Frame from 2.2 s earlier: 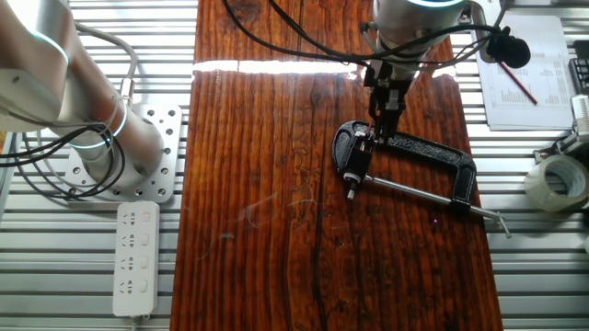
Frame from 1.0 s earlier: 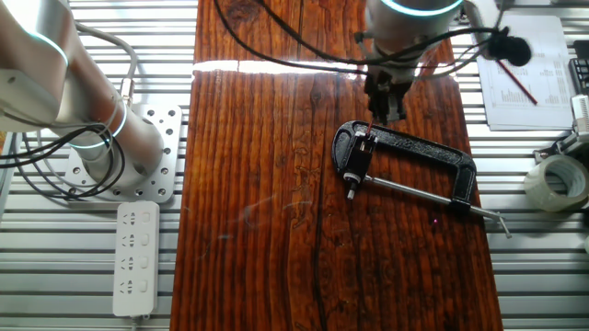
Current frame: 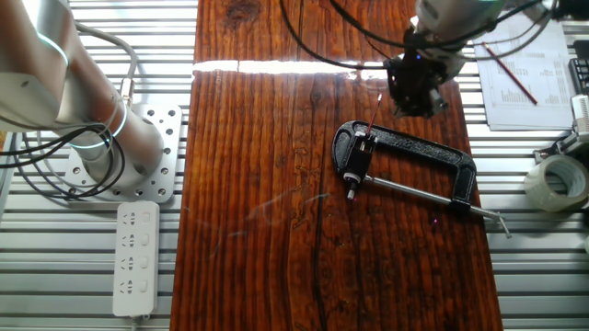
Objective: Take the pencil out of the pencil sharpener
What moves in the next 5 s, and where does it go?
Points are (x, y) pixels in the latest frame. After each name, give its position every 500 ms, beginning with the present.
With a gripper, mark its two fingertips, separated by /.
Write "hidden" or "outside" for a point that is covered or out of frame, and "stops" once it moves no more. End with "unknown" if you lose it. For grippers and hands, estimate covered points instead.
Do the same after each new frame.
gripper: (398, 115)/(398, 115) (400, 110)/(400, 110) (397, 104)/(397, 104) (395, 106)/(395, 106) (394, 108)/(394, 108) (394, 107)/(394, 107) (394, 108)/(394, 108) (392, 109)/(392, 109) (380, 109)/(389, 113) stops

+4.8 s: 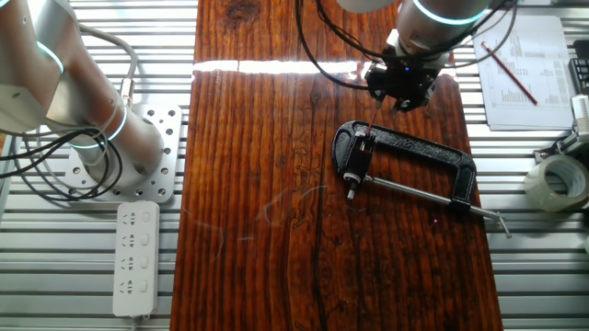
gripper: (381, 109)/(389, 113) (380, 109)/(389, 113) (380, 110)/(389, 114) (379, 110)/(388, 114) (374, 114)/(382, 118) (373, 117)/(381, 120) (372, 115)/(381, 119) (371, 116)/(379, 120) stops

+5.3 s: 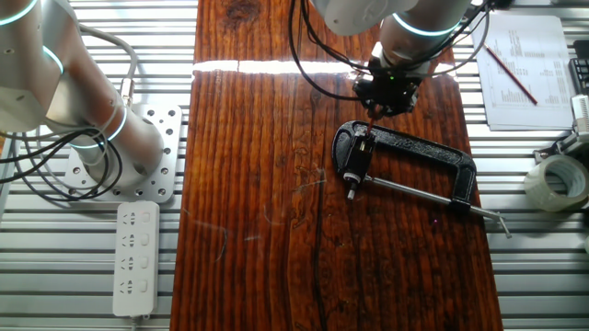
red pencil: (369, 129) (370, 128) (371, 126) (372, 123) (374, 119) (376, 116) (378, 114) (381, 109) (389, 102) (396, 95) (399, 92)
gripper: (373, 118)/(375, 119) (373, 116)/(376, 117) (374, 114)/(377, 115) (377, 110)/(380, 111) (380, 106)/(382, 107) (382, 103)/(384, 104) (383, 101)/(385, 102) (388, 97)/(390, 98) (394, 91)/(396, 92) (404, 80)/(406, 81) (404, 81)/(406, 82)

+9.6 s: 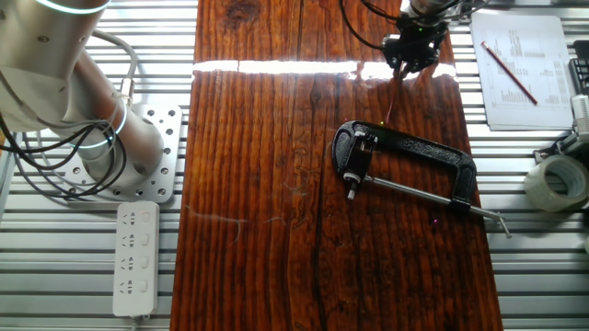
gripper: (397, 81)/(399, 82) (397, 81)/(399, 82) (397, 81)/(400, 82) (394, 80)/(402, 82) (394, 78)/(402, 81) (402, 74)/(413, 78) (410, 82)/(411, 82) (421, 96)/(421, 96) (426, 102)/(426, 102) (428, 105)/(428, 105) (437, 130)/(437, 130)

